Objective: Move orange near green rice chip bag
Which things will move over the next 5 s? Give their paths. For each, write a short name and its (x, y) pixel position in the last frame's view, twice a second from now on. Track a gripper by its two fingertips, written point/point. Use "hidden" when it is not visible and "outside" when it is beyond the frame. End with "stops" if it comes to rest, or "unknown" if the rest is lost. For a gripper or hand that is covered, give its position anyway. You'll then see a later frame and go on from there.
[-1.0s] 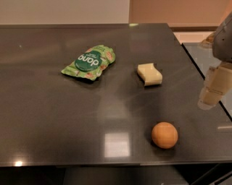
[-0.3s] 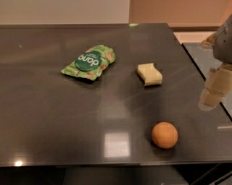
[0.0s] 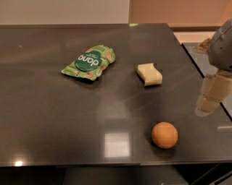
orange: (165, 135) (165, 135) (165, 135) (165, 135) (165, 135) (165, 135) (164, 133) (162, 126) (157, 112) (140, 95) (124, 83)
robot gripper: (192, 51)/(199, 115) (173, 65)/(190, 131) (154, 82)/(182, 149) (150, 89)/(182, 155) (146, 97)/(182, 162) (143, 106)/(179, 164) (146, 116)/(170, 154) (147, 117)/(162, 142) (143, 103)/(154, 126) (129, 87)/(136, 108) (115, 75)/(118, 95)

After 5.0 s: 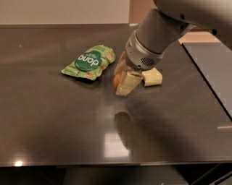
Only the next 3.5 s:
orange: (124, 83) (121, 80) (118, 76) (112, 74) (109, 75) (107, 76) (104, 78) (103, 77)
robot gripper: (115, 75)/(118, 95) (113, 71)/(116, 90) (110, 67)/(112, 85) (105, 66)/(106, 82) (102, 67)/(103, 83) (100, 69)/(101, 84) (99, 70)/(100, 86) (100, 62)/(100, 93)

